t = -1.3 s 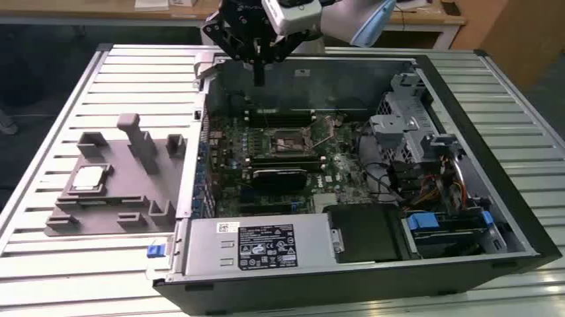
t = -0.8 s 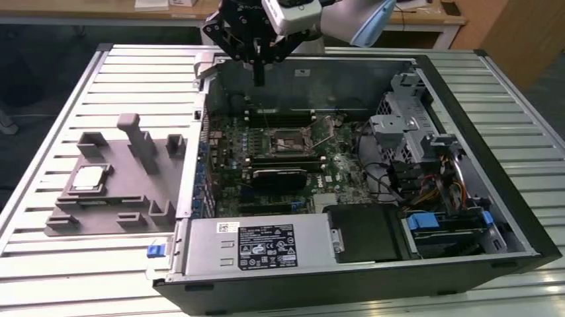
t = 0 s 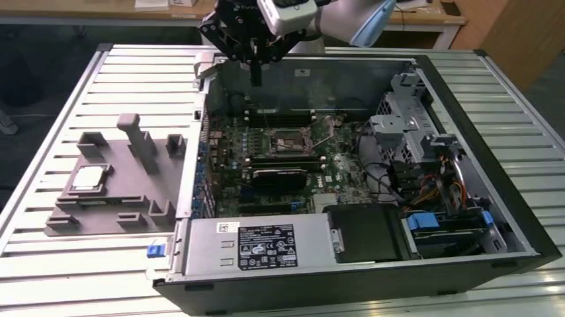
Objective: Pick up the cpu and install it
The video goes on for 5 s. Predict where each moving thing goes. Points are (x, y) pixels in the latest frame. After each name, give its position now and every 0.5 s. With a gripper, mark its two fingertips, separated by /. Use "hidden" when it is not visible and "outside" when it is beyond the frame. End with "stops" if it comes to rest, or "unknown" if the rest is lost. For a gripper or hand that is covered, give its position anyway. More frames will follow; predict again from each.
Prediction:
gripper: (259, 87)/(258, 87) (256, 87)/(256, 87) (253, 87)/(252, 87) (249, 88)/(248, 87) (245, 88)/(244, 88) (241, 88)/(241, 88) (237, 88)/(237, 88) (233, 88)/(233, 88) (229, 88)/(229, 88) (226, 88)/(225, 88) (222, 88)/(221, 88)

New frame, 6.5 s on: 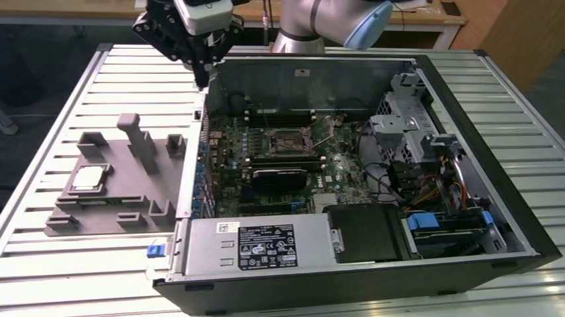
gripper: (206, 88)/(206, 88) (200, 88)/(199, 88) (193, 88)/(192, 88) (186, 88)/(185, 88) (179, 88)/(178, 88) (172, 88)/(171, 88) (165, 89)/(165, 89) (159, 89)/(158, 89) (152, 89)/(151, 89) (146, 89)/(145, 89) (140, 89)/(139, 89)

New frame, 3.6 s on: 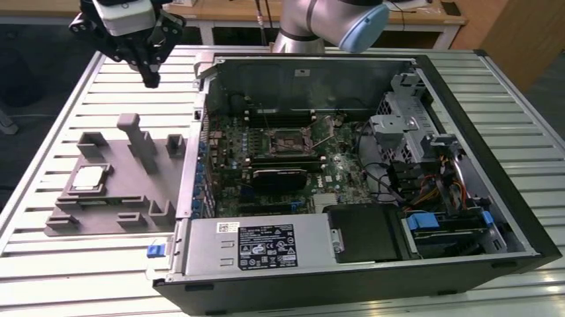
gripper: (157, 89)/(157, 89) (151, 89)/(150, 89) (145, 89)/(144, 89) (139, 90)/(138, 90) (133, 91)/(132, 91) (128, 94)/(127, 94) (124, 96)/(123, 96) (119, 98)/(118, 98) (114, 100)/(114, 100) (109, 101)/(108, 101) (104, 103)/(103, 103)

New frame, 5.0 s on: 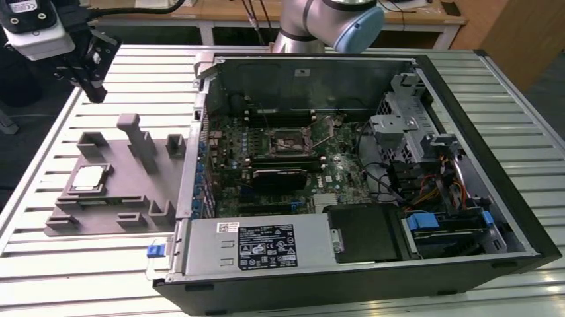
gripper: (104, 103)/(103, 103) (99, 104)/(98, 104) (94, 106)/(93, 106) (91, 110)/(91, 110) (89, 114)/(89, 114) (87, 117)/(87, 117) (86, 120)/(85, 120) (84, 123)/(83, 123) (82, 125)/(81, 125) stops

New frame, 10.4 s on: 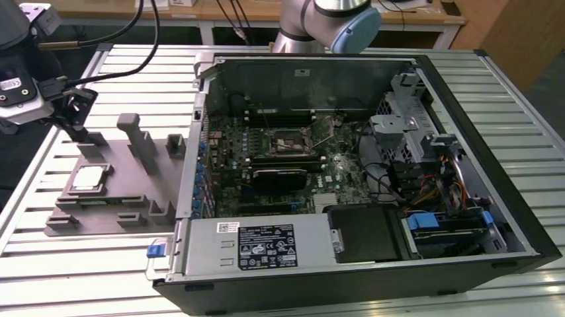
gripper: (85, 141)/(85, 141) (87, 144)/(86, 144) (88, 146)/(87, 146) (87, 147)/(87, 147) (86, 149)/(86, 149) (85, 150)/(85, 150) (85, 151)/(84, 151) (85, 153)/(85, 153) (86, 155)/(85, 155) (87, 157)/(86, 157) (87, 160)/(86, 160)

